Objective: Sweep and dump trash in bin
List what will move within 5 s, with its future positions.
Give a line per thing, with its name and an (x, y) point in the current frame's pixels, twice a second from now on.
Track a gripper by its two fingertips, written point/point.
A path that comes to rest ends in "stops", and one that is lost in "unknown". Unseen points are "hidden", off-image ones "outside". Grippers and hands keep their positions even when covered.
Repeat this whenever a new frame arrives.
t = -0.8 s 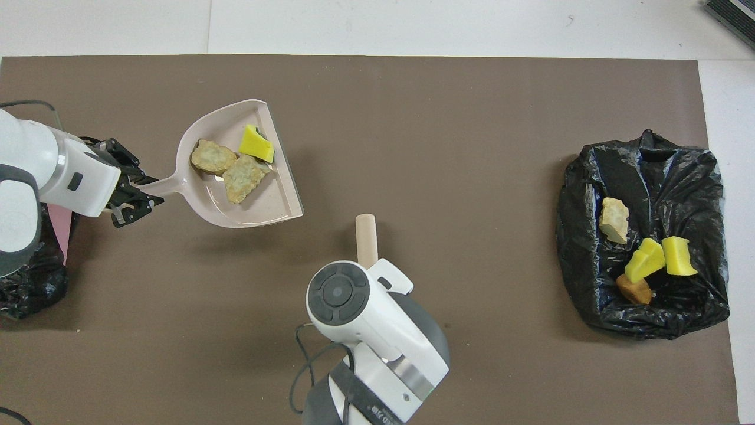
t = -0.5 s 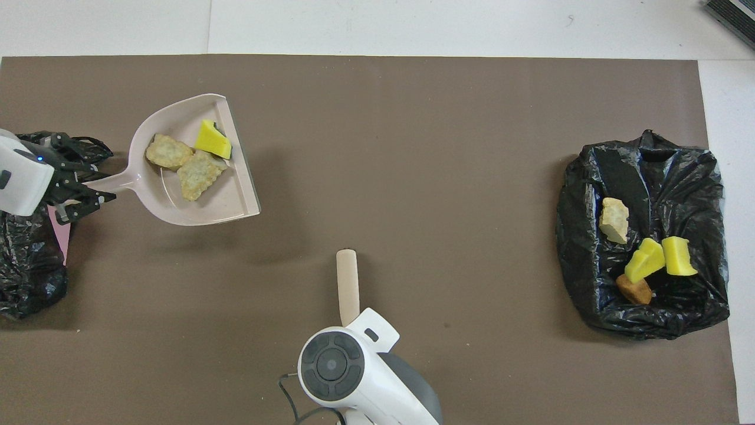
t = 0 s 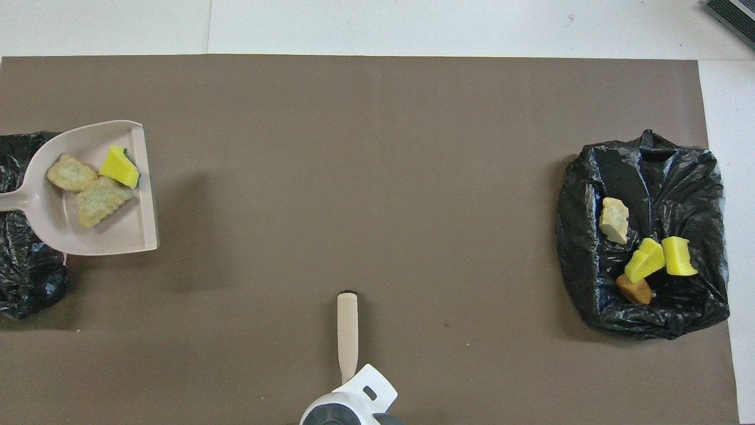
beige dustpan: (88, 189) (1, 229) hidden hidden hidden hidden (32, 166) (86, 152) (170, 143) (261, 142) (344, 170)
yellow sponge piece: (119, 168) (26, 203) hidden (11, 212) (9, 218) (9, 218) (9, 218) (9, 218) hidden (9, 218) (9, 218)
large tan sponge chunk: (101, 202) (10, 233) hidden (6, 235) (12, 255) (11, 252) (10, 246) (9, 244) hidden (9, 244) (9, 244)
robot's left gripper: outside outside outside outside outside outside outside (10, 207)/outside (138, 202)/(120, 196) (254, 196)/(237, 194) (348, 219)/(334, 219)
robot's right gripper: (356, 415)/(343, 415) (355, 417)/(342, 418) (363, 408)/(344, 410) (370, 373)/(335, 372) (434, 279)/(389, 270) (546, 200)/(499, 184) (625, 205)/(566, 188) (679, 211)/(609, 198) (693, 204)/(622, 192) (705, 202)/(633, 192) (705, 202)/(633, 192)

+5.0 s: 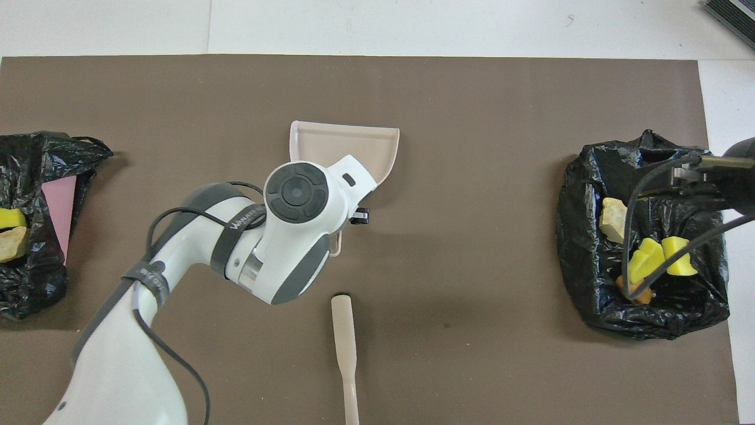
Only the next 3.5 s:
beige dustpan: (343, 170) (362, 178) stops
robot's left gripper: (344, 217)/(329, 216) (370, 219)/(338, 223) (320, 186)/(273, 194) (233, 157)/(183, 162) (145, 155)/(91, 158) (123, 161)/(67, 165) (124, 164)/(68, 168) (126, 170)/(66, 172)

